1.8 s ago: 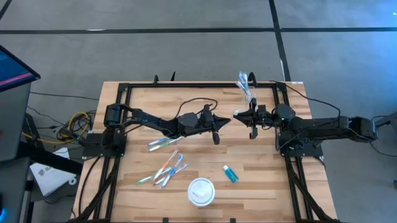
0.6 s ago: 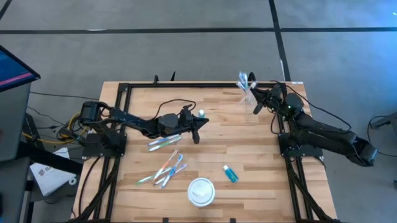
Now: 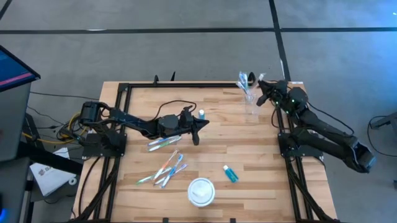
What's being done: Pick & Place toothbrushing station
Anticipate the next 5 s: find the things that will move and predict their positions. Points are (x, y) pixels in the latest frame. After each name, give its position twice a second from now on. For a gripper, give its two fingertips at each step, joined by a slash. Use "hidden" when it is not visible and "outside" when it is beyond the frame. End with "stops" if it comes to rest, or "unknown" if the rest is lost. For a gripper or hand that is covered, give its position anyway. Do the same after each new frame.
wrapped white and pink toothbrush: (255, 86) (254, 87) (254, 87) (252, 89) (251, 92) (251, 94) (251, 96) stops
robot's right gripper: (259, 81)/(259, 81) (262, 79)/(262, 79) (257, 80)/(257, 80) (252, 83)/(252, 83) (250, 85)/(250, 85) (249, 87)/(250, 86) (247, 87)/(249, 86) (247, 88)/(251, 85) (248, 87)/(253, 83) (245, 96)/(249, 91) (239, 122)/(240, 118)

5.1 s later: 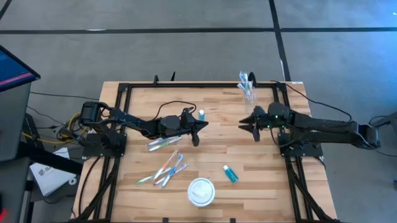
small teal mouthwash bottle: (231, 174) (231, 174) (231, 174) (231, 174) (231, 174) (231, 174) (233, 173) (234, 172) (237, 171) stops
robot's right gripper: (239, 127)/(239, 123) (239, 149)/(239, 145) (234, 161)/(234, 158) (230, 167)/(231, 164) (228, 169)/(229, 165) (226, 167)/(227, 164) (225, 169)/(226, 166) (226, 171)/(228, 167) (230, 171)/(231, 167) (231, 169)/(231, 166) (230, 167)/(230, 164)

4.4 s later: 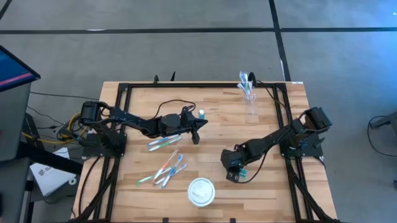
small teal mouthwash bottle: (238, 170) (238, 169) (238, 168) (238, 167) (236, 165) (236, 148) (239, 131) (245, 117) (249, 109) (253, 102) (255, 98)
robot's right gripper: (231, 169)/(231, 166) (229, 168)/(230, 165) (229, 166)/(230, 163) (230, 167)/(231, 163) (228, 162)/(229, 159) (225, 146)/(226, 143) (233, 127)/(235, 124) (241, 113)/(244, 110) (247, 101)/(249, 100) (252, 96)/(255, 94) (254, 92)/(256, 91)

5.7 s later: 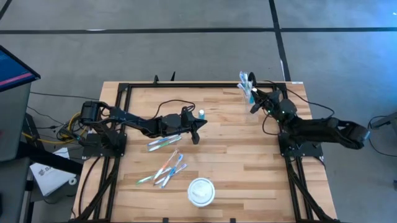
small teal mouthwash bottle: (252, 97) (250, 98) (248, 100) (247, 101) (247, 101) (247, 102) (247, 102) (247, 103) stops
robot's right gripper: (252, 91)/(254, 89) (249, 92)/(251, 90) (246, 94)/(248, 93) (245, 95)/(247, 94) (245, 95)/(247, 94) stops

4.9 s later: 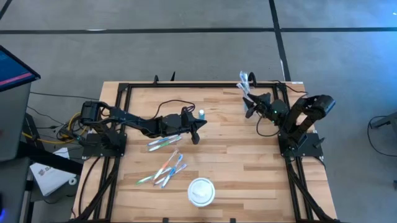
robot's left gripper: (207, 121)/(207, 121) (207, 121)/(207, 121) (206, 122)/(206, 122) (205, 119)/(205, 119) (201, 111)/(203, 113) (201, 110)/(204, 114) (200, 110)/(203, 115) (195, 115)/(198, 120) (195, 117)/(198, 122) (197, 113)/(200, 118) (202, 113)/(204, 118)
robot's right gripper: (242, 98)/(246, 95) (241, 97)/(244, 94) (239, 100)/(241, 97) (232, 109)/(233, 105) stops

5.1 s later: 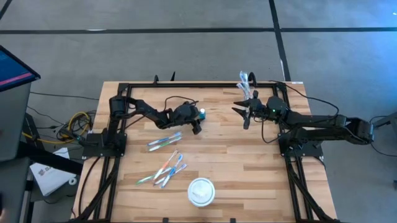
small teal mouthwash bottle: (202, 115) (202, 115) (203, 115) (204, 117) (205, 119) (206, 121) stops
robot's left gripper: (202, 113)/(204, 118) (202, 115)/(204, 118) (203, 117)/(204, 119) (206, 117)/(207, 119) (208, 117)/(209, 120) (208, 121)/(209, 124) stops
robot's right gripper: (232, 108)/(233, 103) (232, 108)/(233, 103) (232, 108)/(233, 103) (231, 108)/(233, 104) (227, 116)/(228, 111) (212, 124)/(212, 119) (207, 125)/(207, 120) (206, 126)/(206, 120) (204, 126)/(204, 120) (201, 126)/(201, 121) (201, 126)/(201, 122)

